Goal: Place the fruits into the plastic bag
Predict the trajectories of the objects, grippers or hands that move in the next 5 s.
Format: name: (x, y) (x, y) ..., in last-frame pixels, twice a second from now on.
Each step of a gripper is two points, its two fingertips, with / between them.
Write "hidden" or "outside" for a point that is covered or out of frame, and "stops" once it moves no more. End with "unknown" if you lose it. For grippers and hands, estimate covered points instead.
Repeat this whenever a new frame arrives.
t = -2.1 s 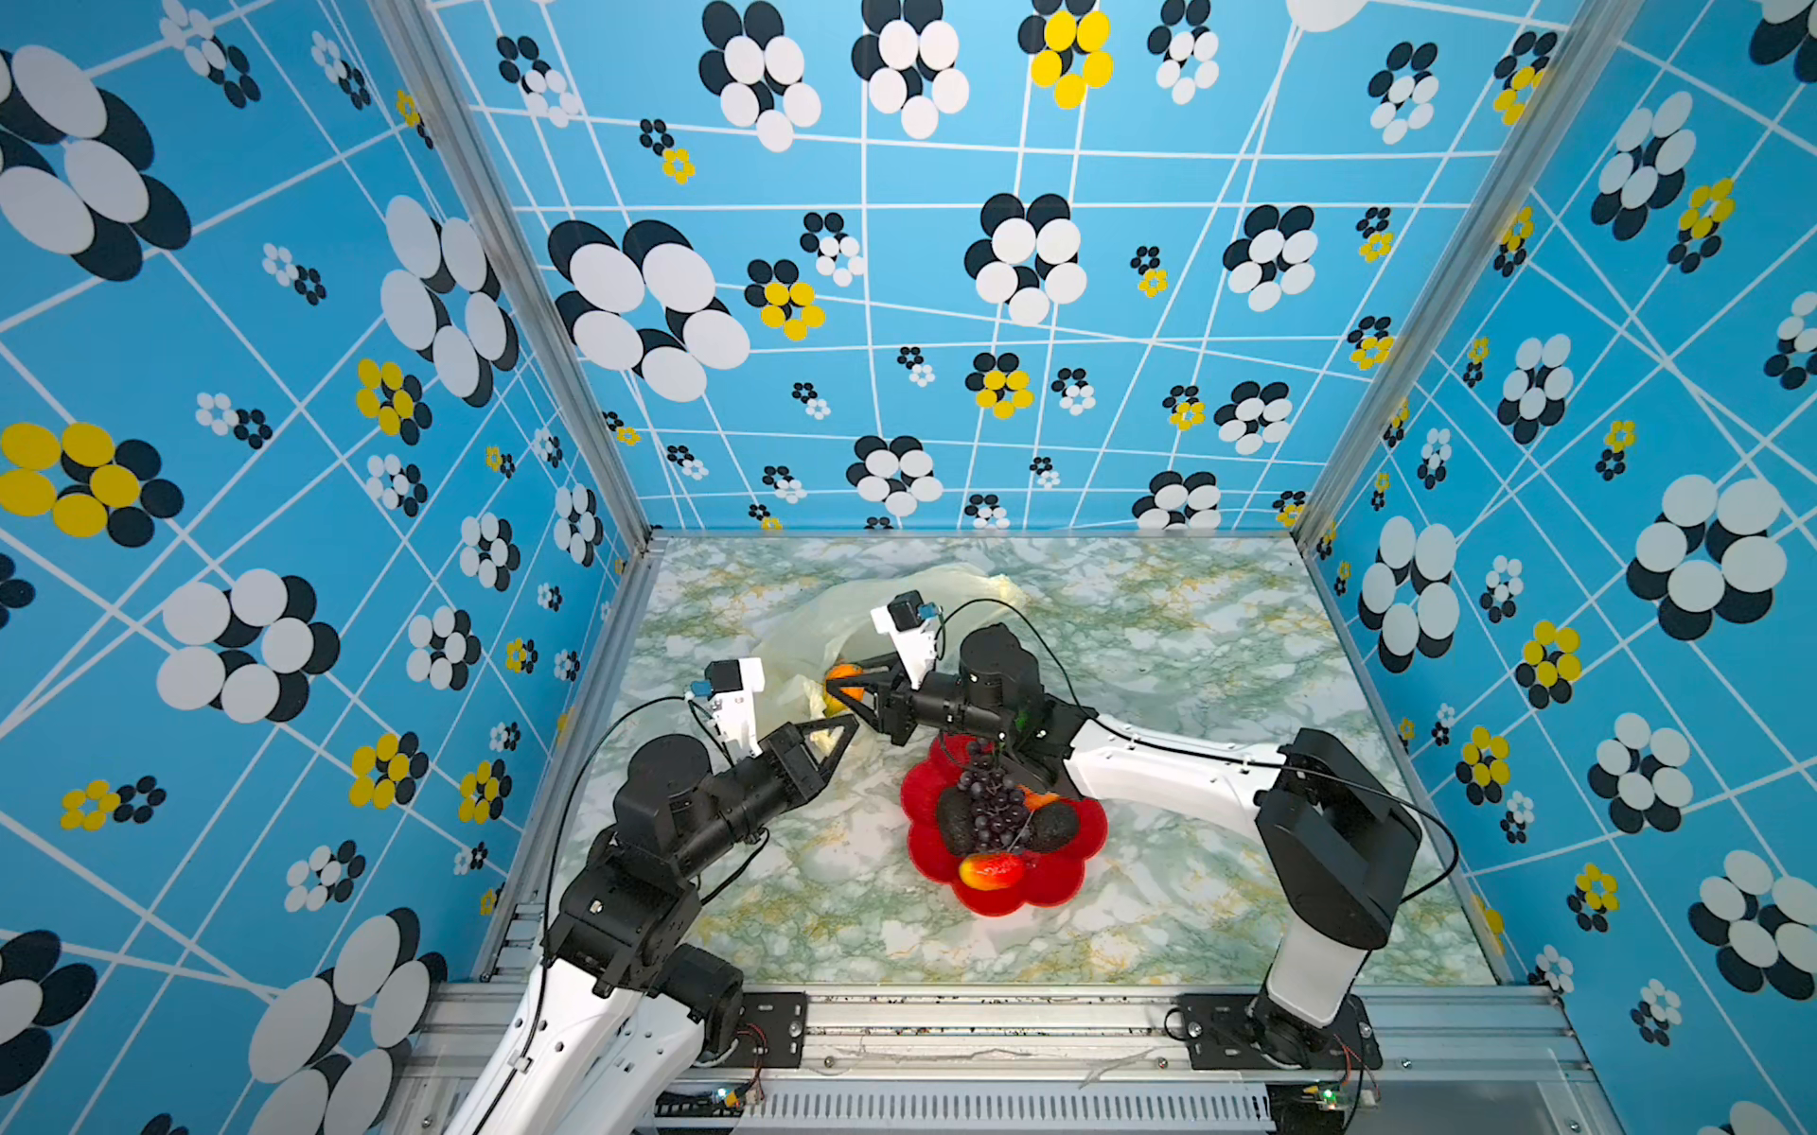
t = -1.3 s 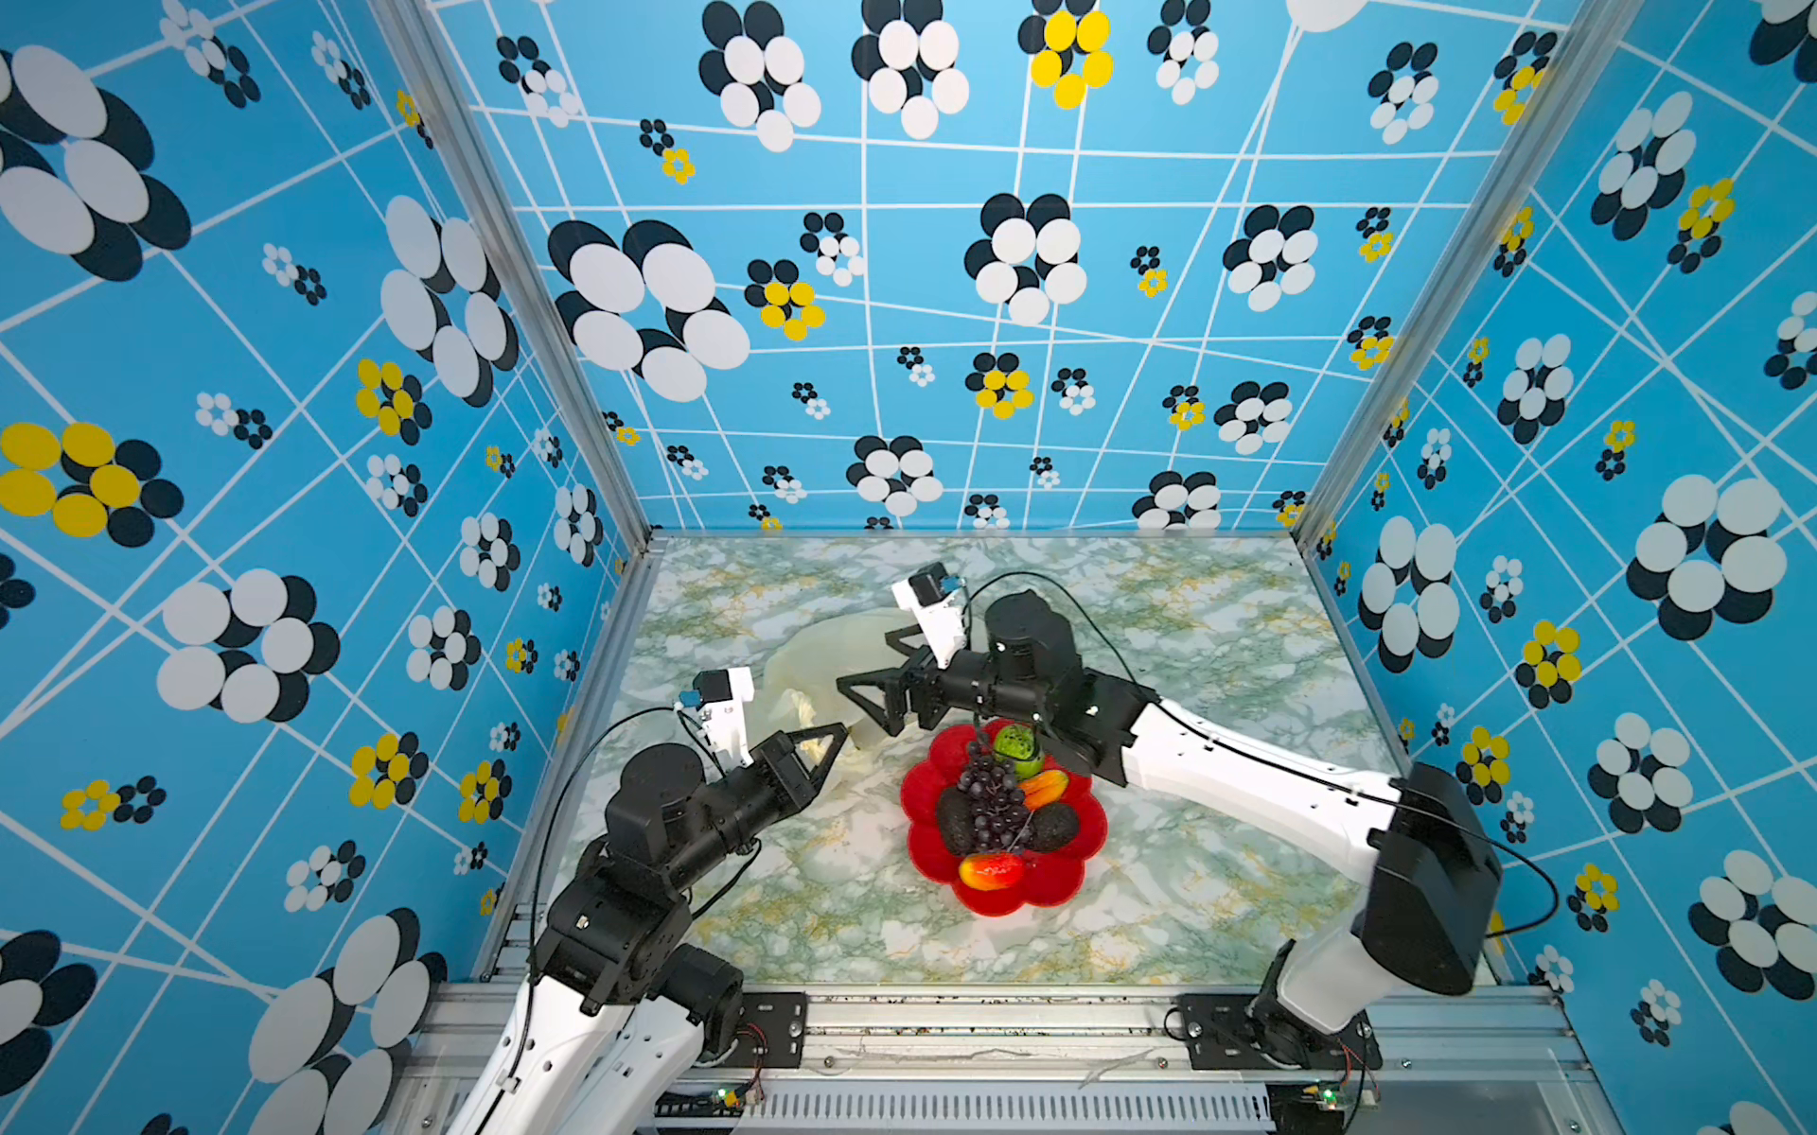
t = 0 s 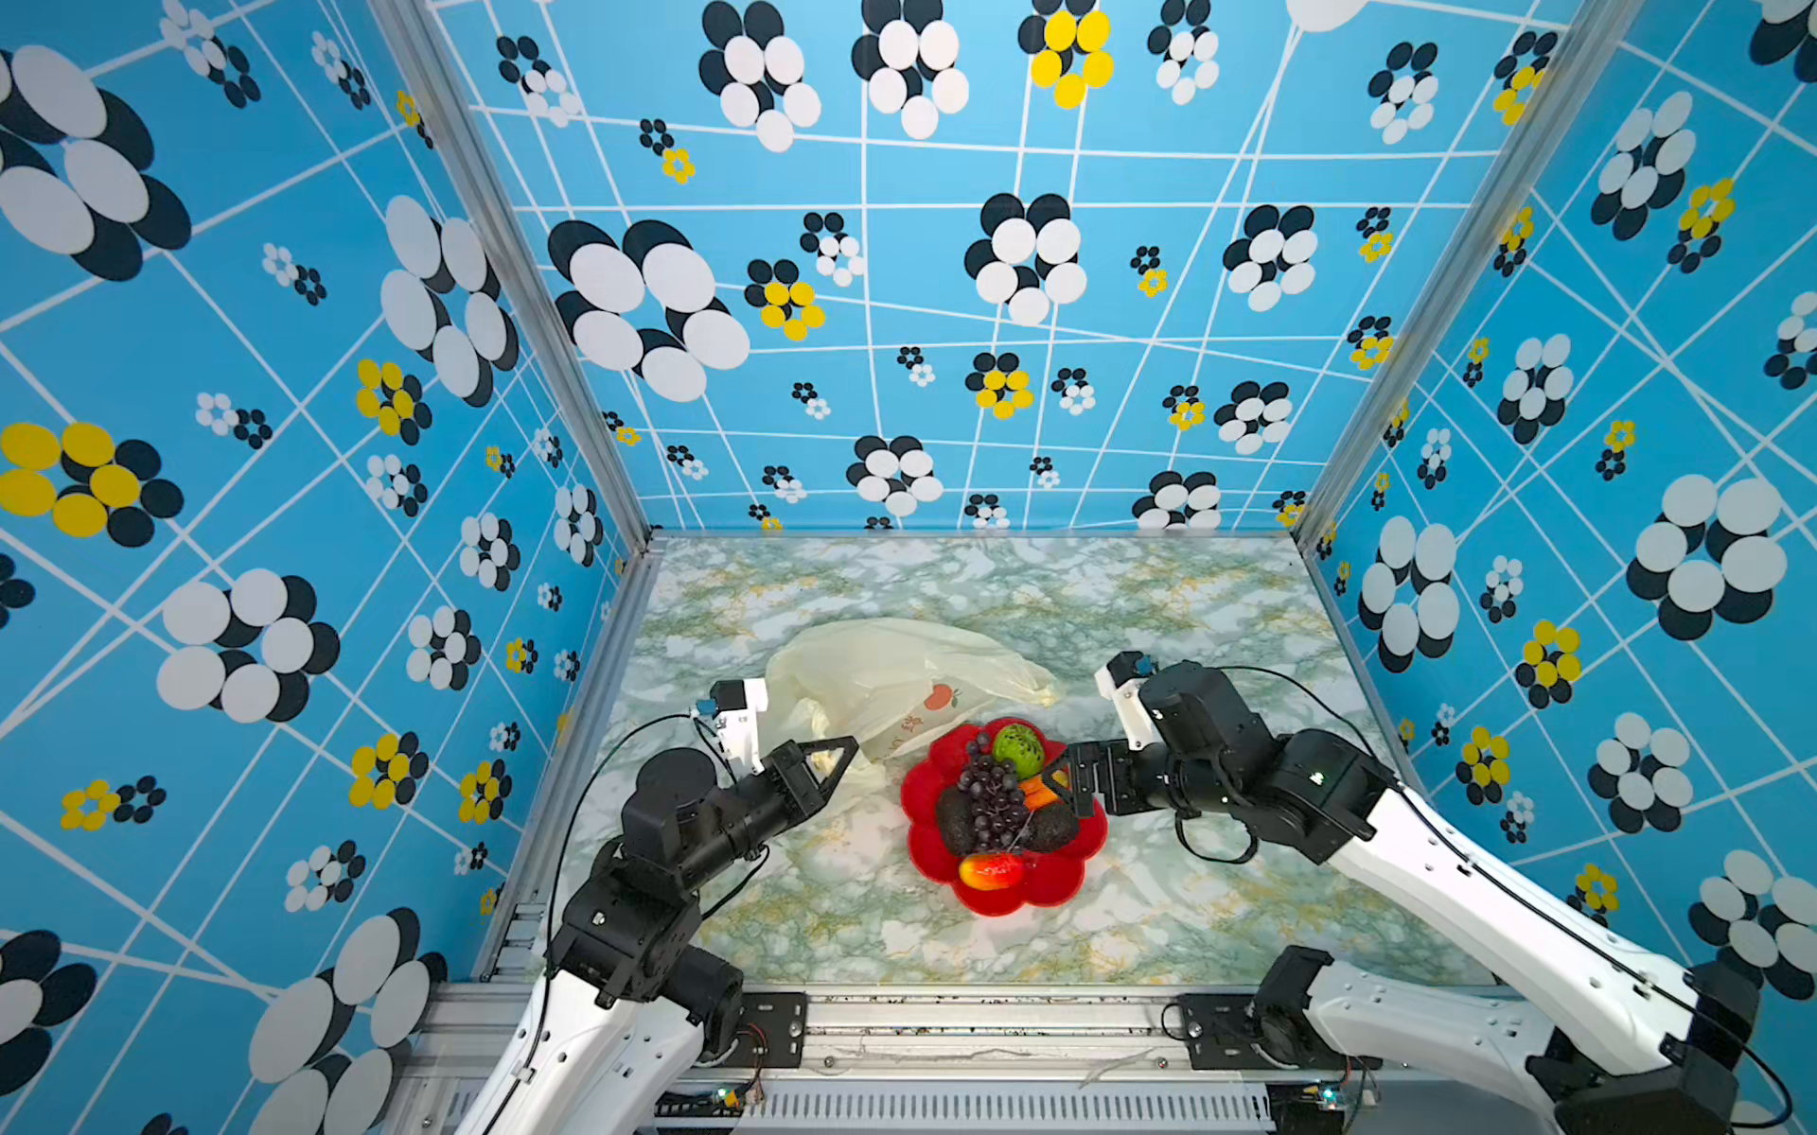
purple grape bunch: (991, 797) (991, 797) (991, 797) (991, 797) (991, 797) (991, 797) (991, 797) (991, 783) (997, 739) (978, 688) (938, 674)
robot's right gripper: (1044, 776)/(1112, 768) (1006, 820)/(1067, 800) (969, 815)/(1020, 796) (957, 800)/(1006, 786) (970, 800)/(1000, 789) (963, 805)/(999, 790) (980, 800)/(993, 794) (983, 787)/(993, 783) (996, 743)/(1003, 739) (988, 673)/(995, 669) (932, 676)/(938, 673)

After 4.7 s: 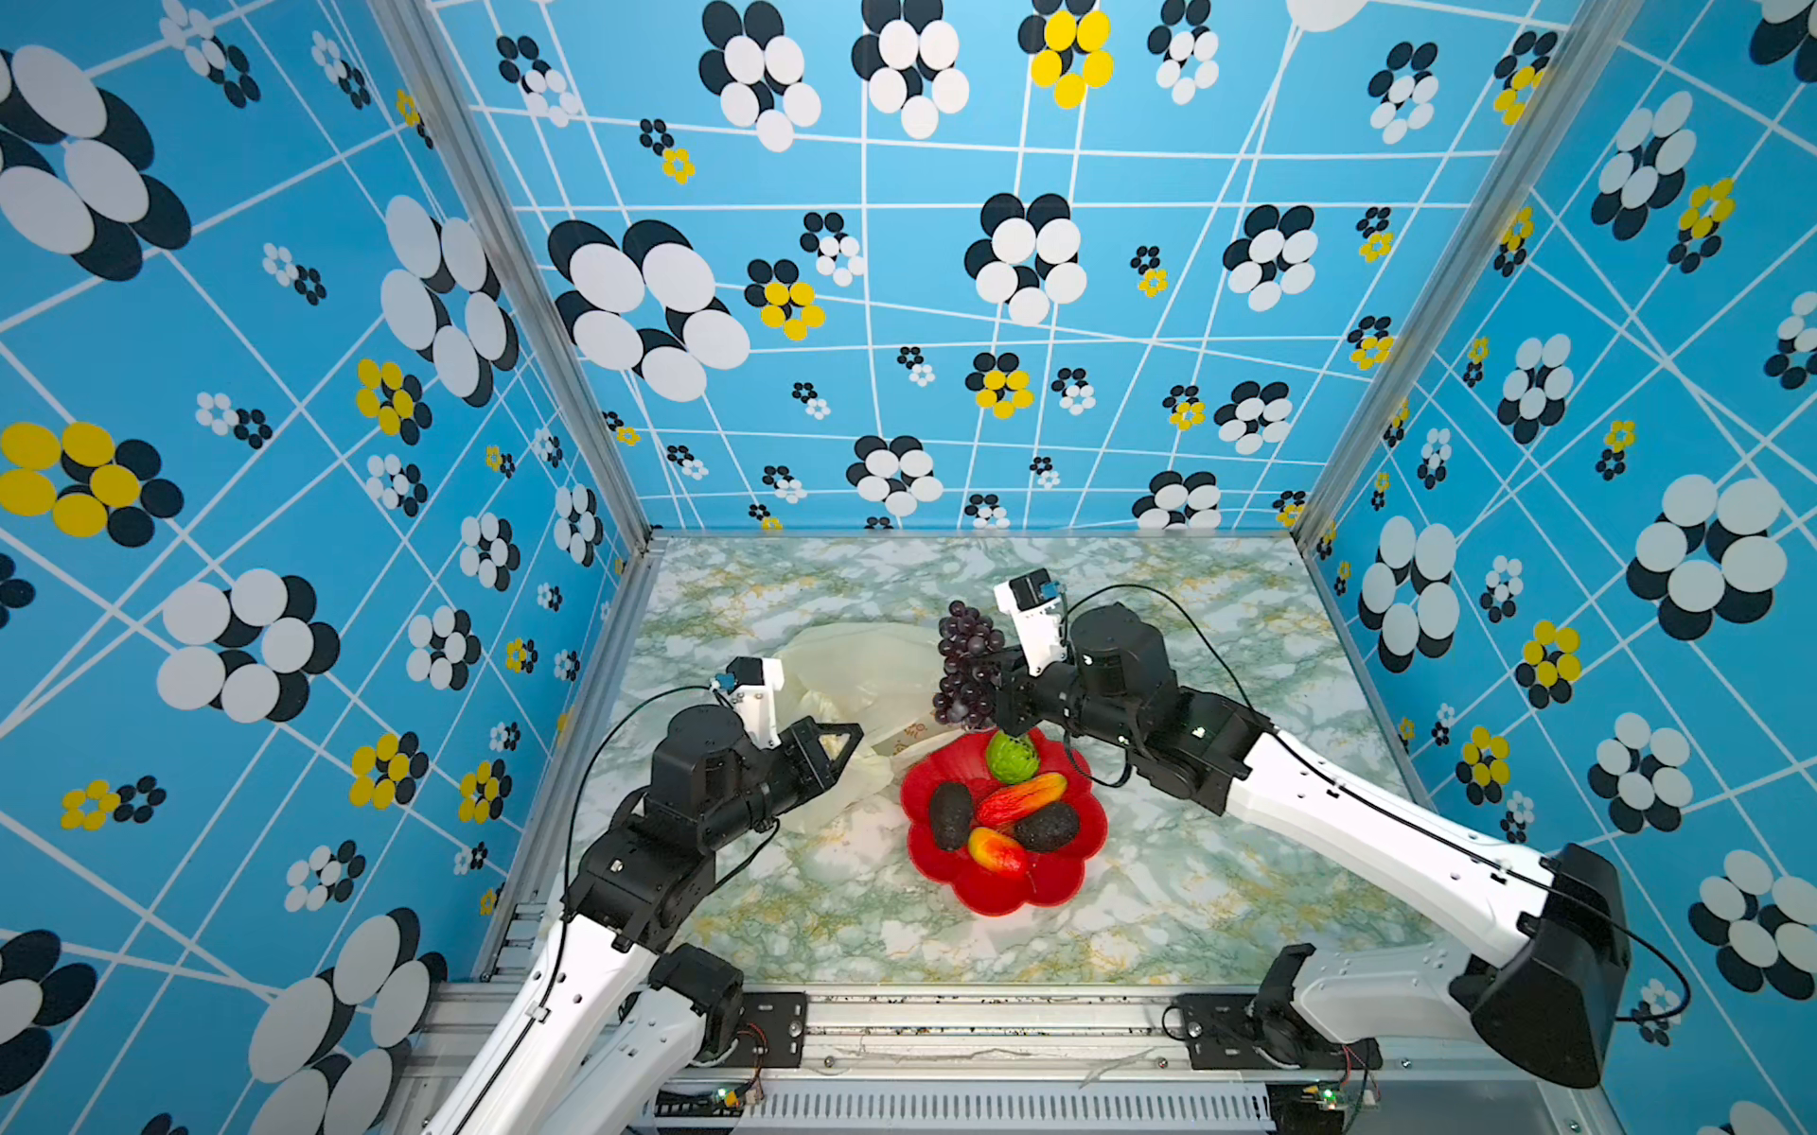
translucent plastic bag: (883, 704) (881, 706) (863, 721) (850, 733) (843, 741) (837, 745) (839, 741) (849, 741) (877, 745) (902, 751) (896, 762)
purple grape bunch: (971, 667) (916, 679) (889, 695) (901, 710) (905, 725) (906, 736) (897, 729) hidden hidden (943, 758) (945, 764)
robot's left gripper: (859, 731)/(860, 731) (867, 722)/(869, 722) (875, 706)/(876, 705) (882, 695)/(883, 694) (877, 701)/(878, 700) (859, 661)/(860, 661) (850, 659)/(851, 659) (844, 668)/(845, 668) (842, 686)/(843, 686) (837, 772)/(838, 772) (833, 815)/(834, 814)
robot's right gripper: (963, 665)/(970, 661) (910, 674)/(916, 671) (874, 705)/(879, 703) (883, 697)/(889, 695) (861, 717)/(866, 715) (843, 749)/(847, 746) (835, 751)/(855, 729) (839, 728)/(881, 692) (847, 709)/(889, 678) (890, 680)/(942, 653) (962, 752)/(1016, 722)

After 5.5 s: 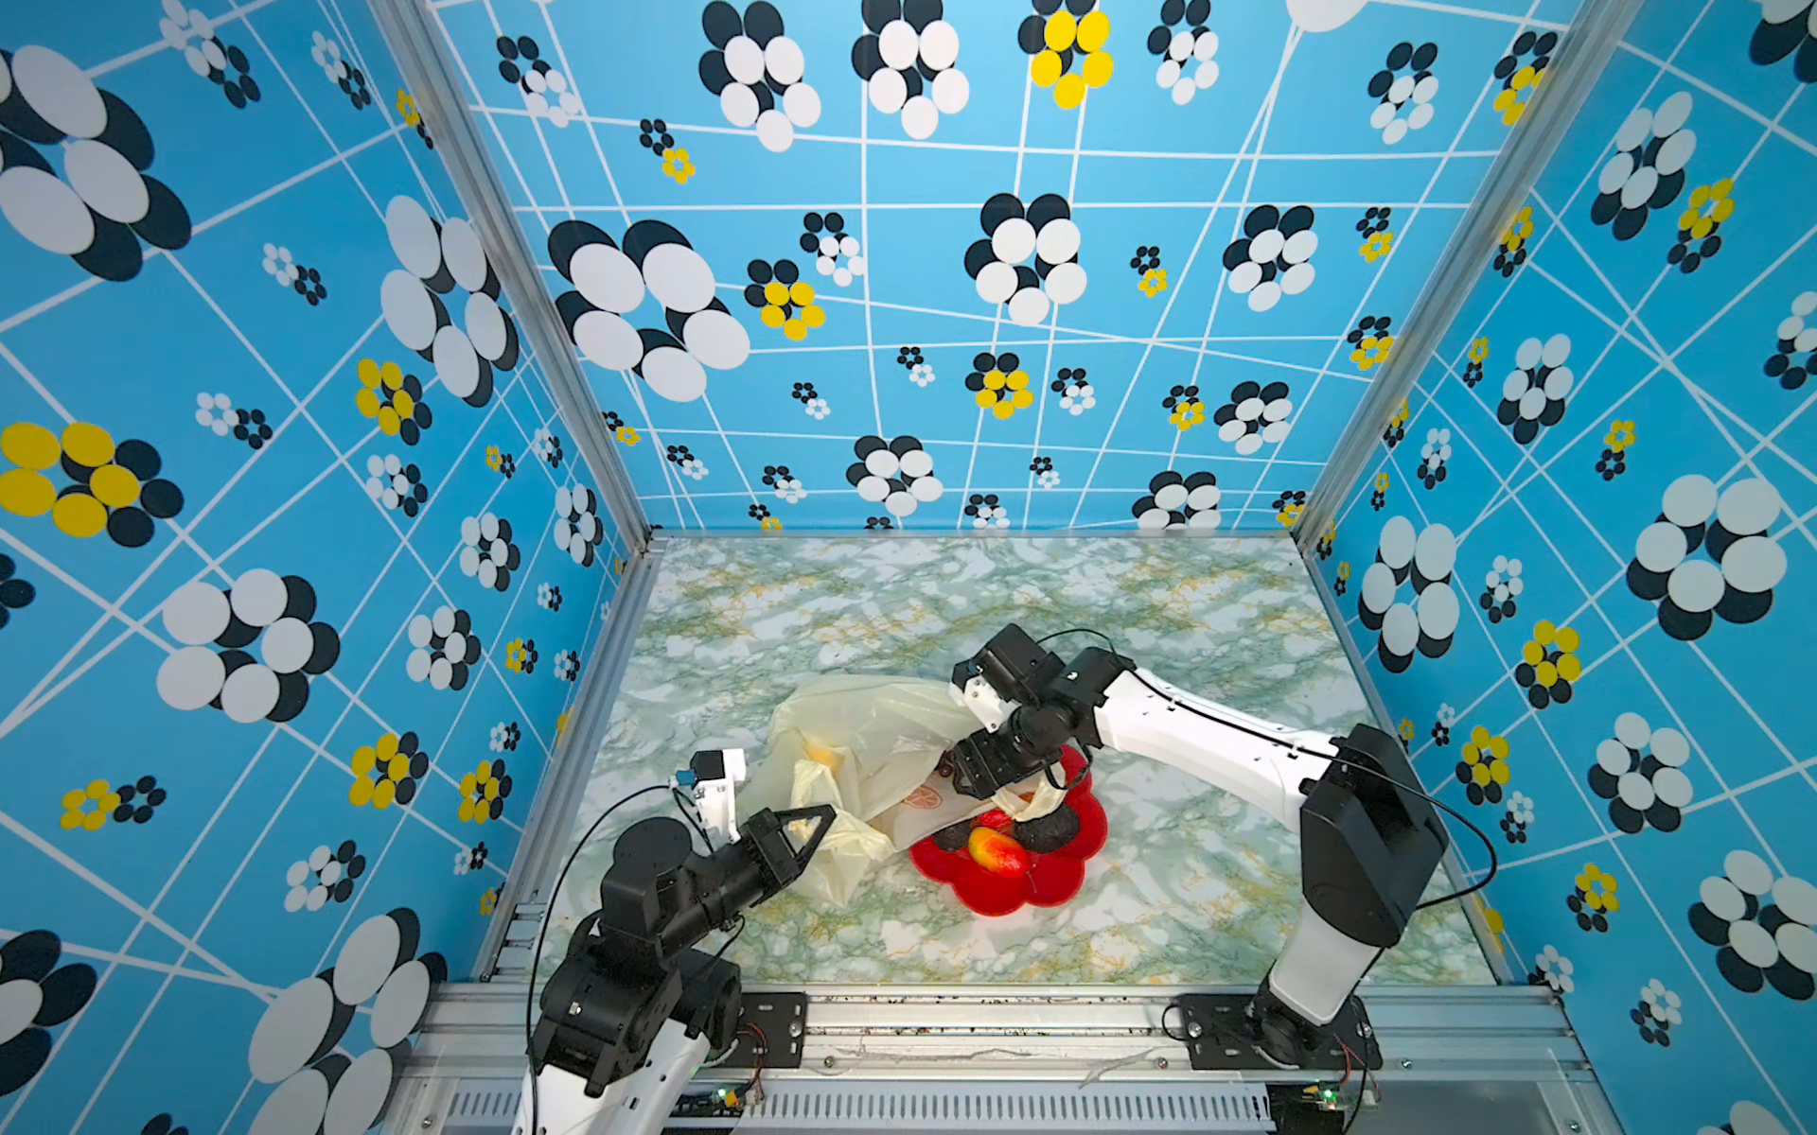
translucent plastic bag: (894, 763) (902, 706) (909, 653) (919, 652) (943, 647) stops
purple grape bunch: (945, 766) (922, 735) (901, 705) (912, 682) (923, 690) stops
robot's left gripper: (831, 812)/(832, 811) (831, 810)/(832, 810) (820, 729)/(821, 728) (836, 705)/(837, 705) (859, 703)/(859, 703) stops
robot's right gripper: (957, 787)/(1000, 766) (960, 714)/(961, 713) (923, 502)/(924, 502) (928, 560)/(979, 553) (1050, 580)/(1109, 568) (1029, 766)/(1087, 755) (993, 760)/(1050, 744) (983, 762)/(1038, 745) (992, 760)/(1028, 748) (988, 750)/(1019, 741) (985, 734)/(1013, 733)

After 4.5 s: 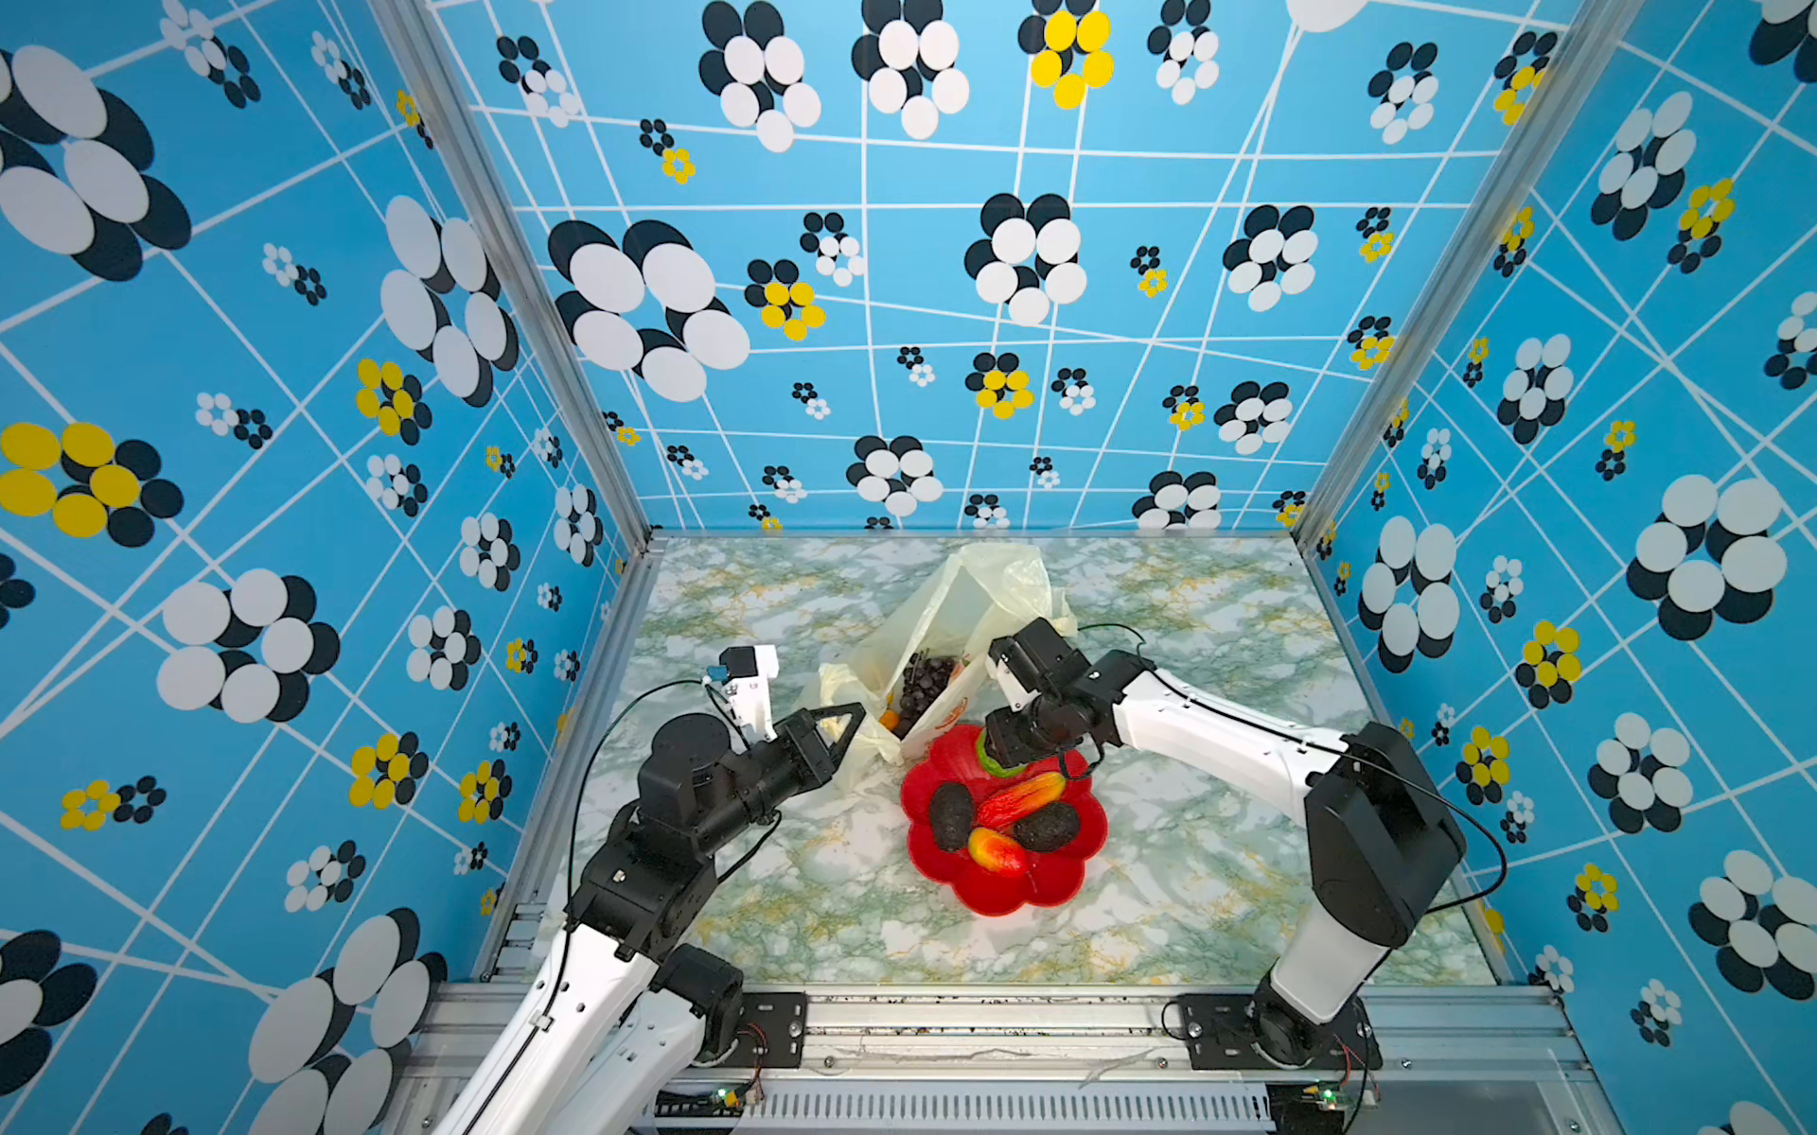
bumpy green fruit: (1002, 752) (998, 740) (994, 713) (978, 694) (951, 708) (933, 699) (927, 692) (919, 712) stops
robot's left gripper: (861, 709)/(863, 709) (861, 712)/(863, 711) (863, 711)/(864, 710) (868, 710)/(869, 709) (875, 709)/(876, 708) (887, 714)/(887, 713) stops
robot's right gripper: (988, 750)/(1019, 741) (985, 734)/(1013, 733) (998, 698)/(1022, 700) (972, 689)/(997, 693) (939, 699)/(966, 699) (926, 697)/(953, 697) (922, 688)/(949, 688) (896, 682)/(952, 682) (915, 675)/(971, 672) (990, 664)/(1047, 650) (1002, 744)/(1054, 712)

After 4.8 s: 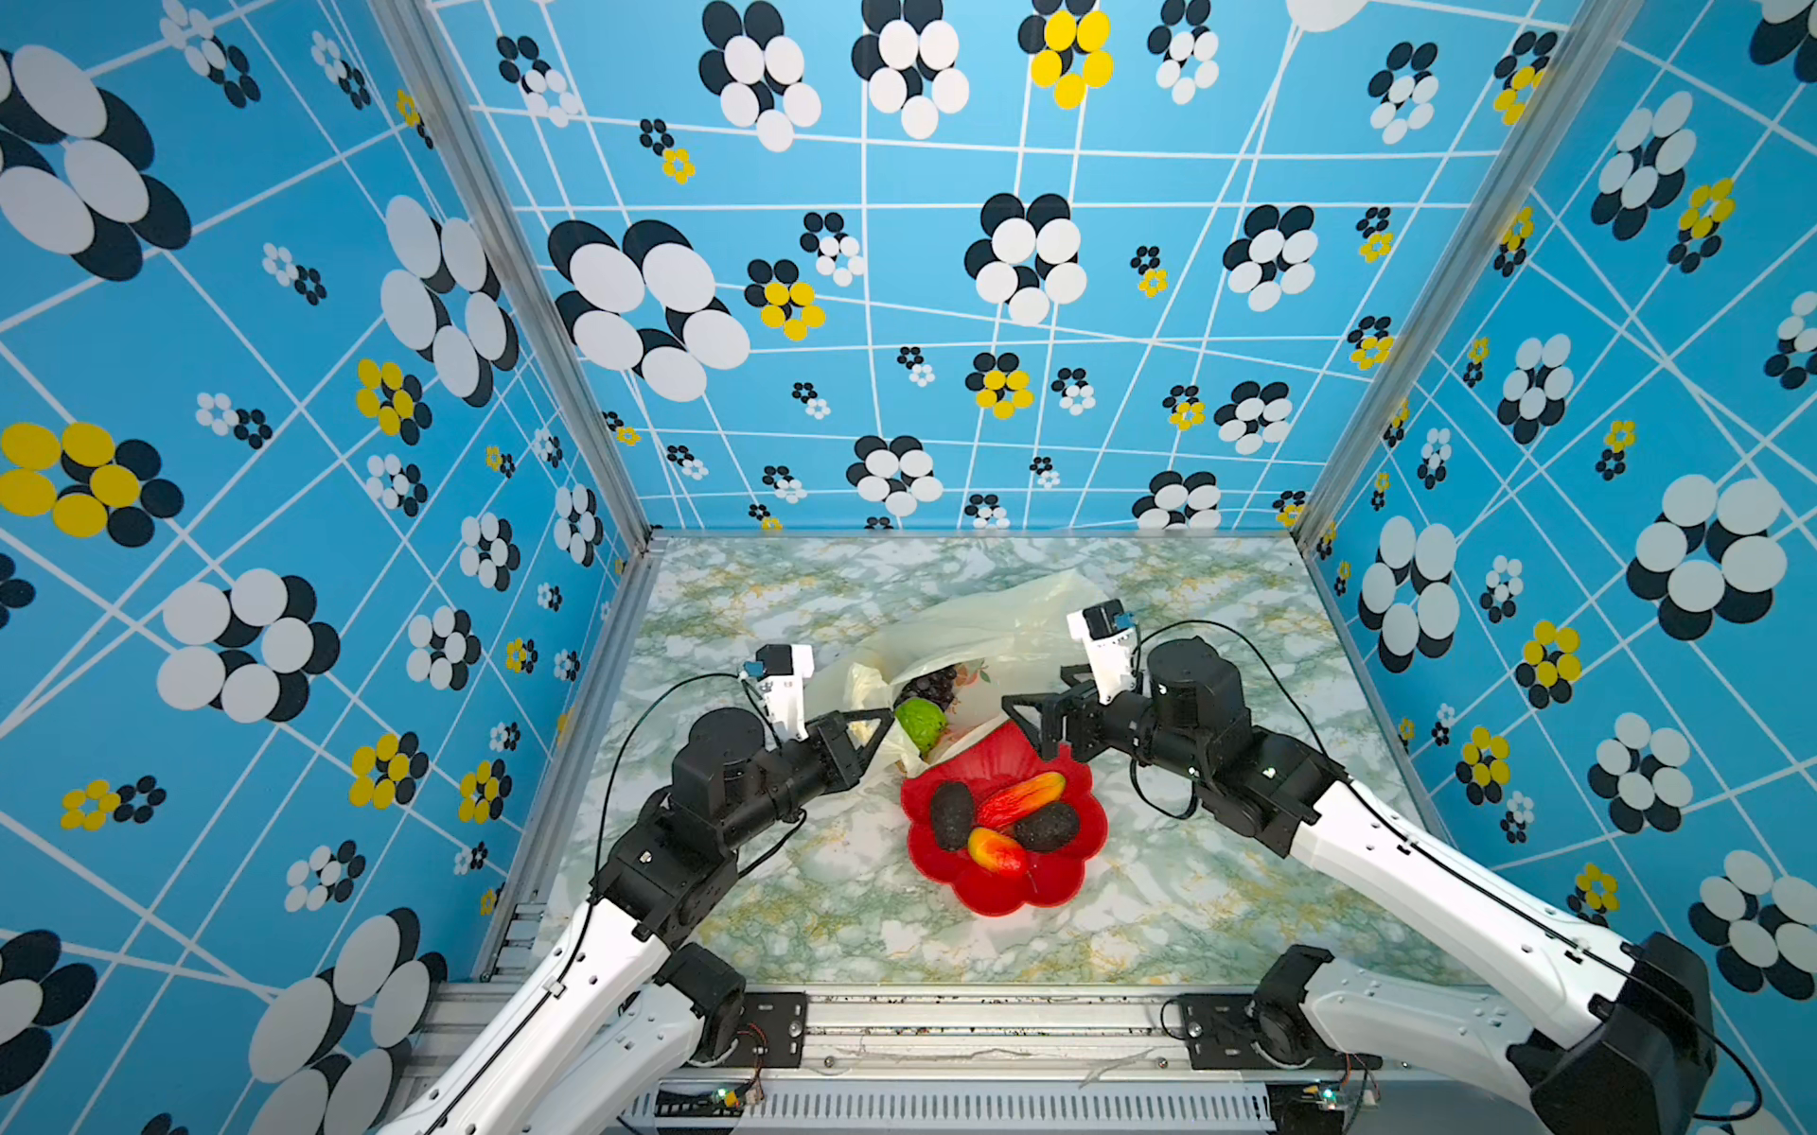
dark avocado: (951, 817) (951, 817) (951, 817) (951, 817) (951, 817) (951, 817) (958, 810) (960, 780) (978, 738) (977, 704) (934, 701)
robot's right gripper: (1004, 702)/(1060, 676) (979, 807)/(1030, 771) (950, 801)/(1002, 783) (931, 797)/(976, 787) (925, 811)/(974, 799) (927, 817)/(978, 805) (940, 813)/(975, 804) (939, 778)/(972, 771) (982, 751)/(1013, 739) (948, 699)/(978, 678) (912, 711)/(940, 691)

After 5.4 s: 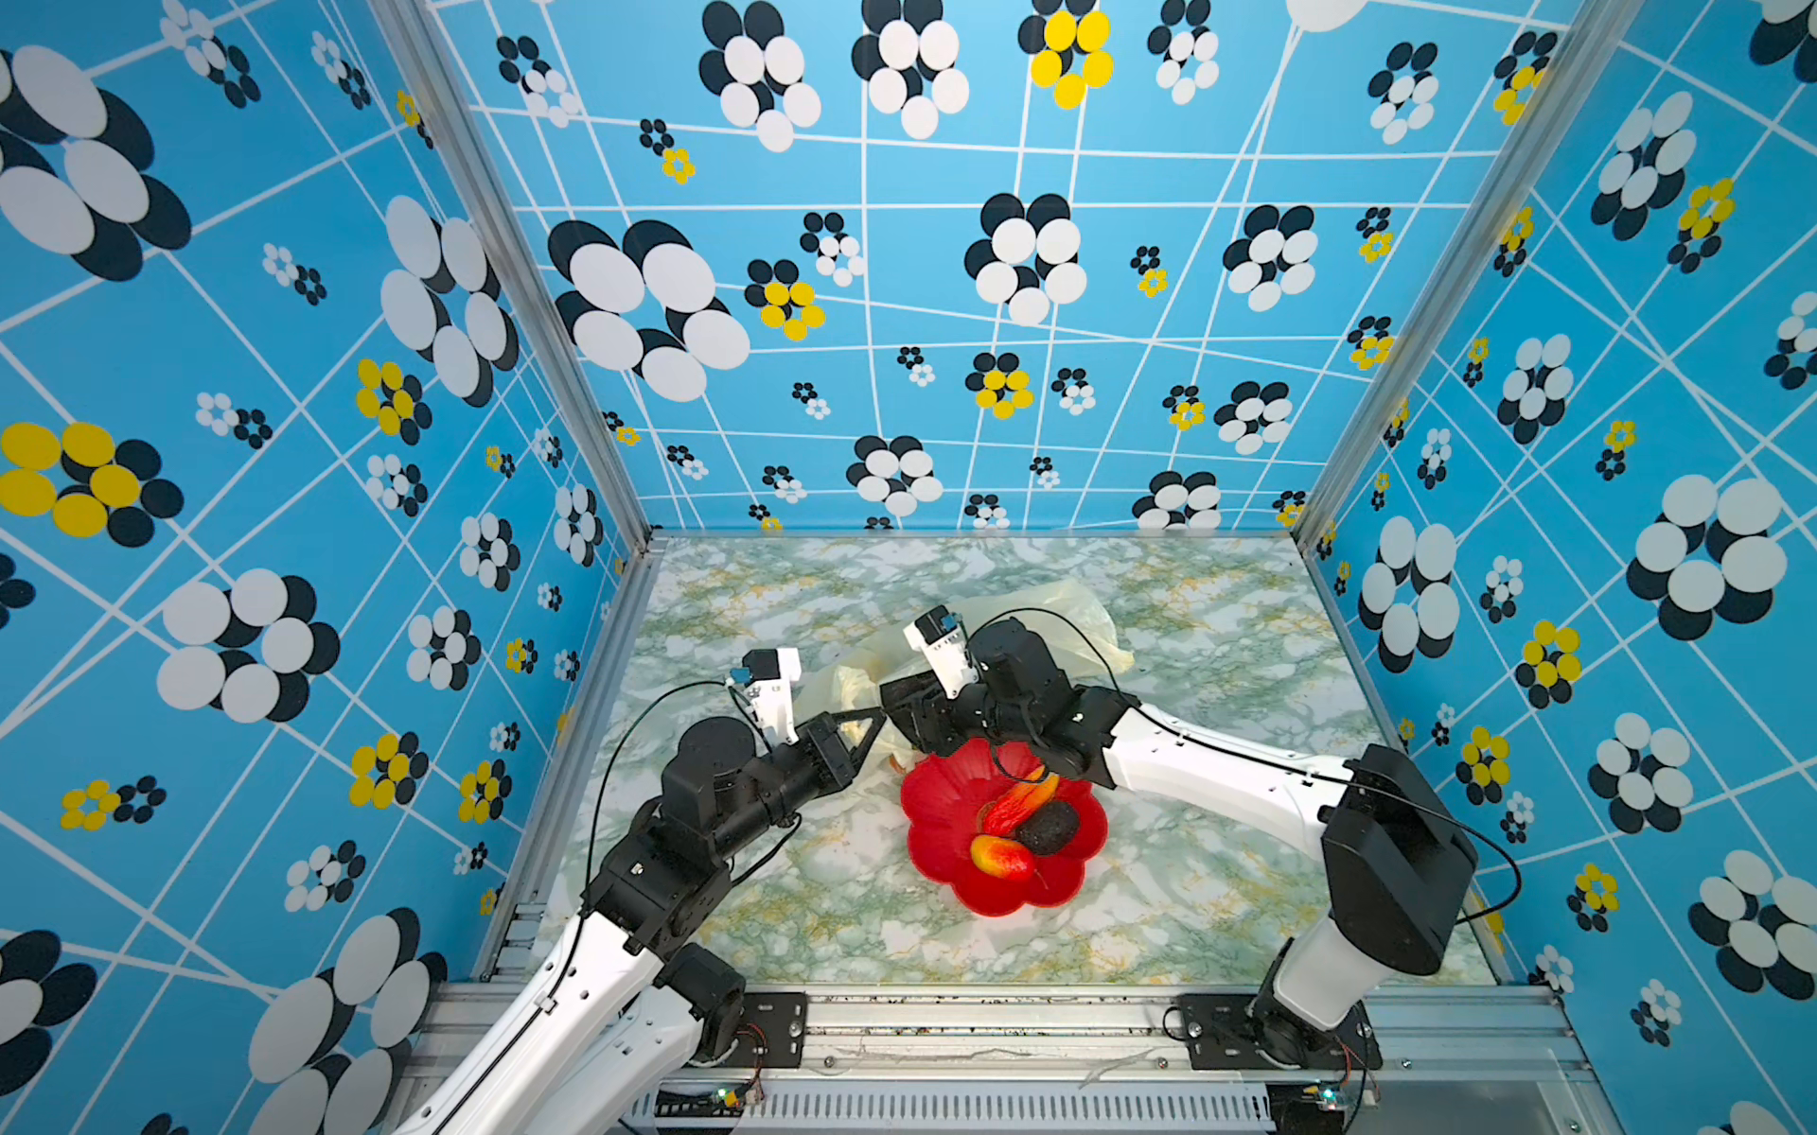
robot's right gripper: (882, 714)/(908, 697) (852, 736)/(899, 709) (854, 738)/(901, 710) (882, 697)/(935, 659) (969, 654)/(1034, 622) (1044, 682)/(1113, 654) (1037, 795)/(1099, 775) (1017, 851)/(1080, 839) (1029, 852)/(1095, 825) (1022, 850)/(1085, 820) (1024, 845)/(1073, 820)

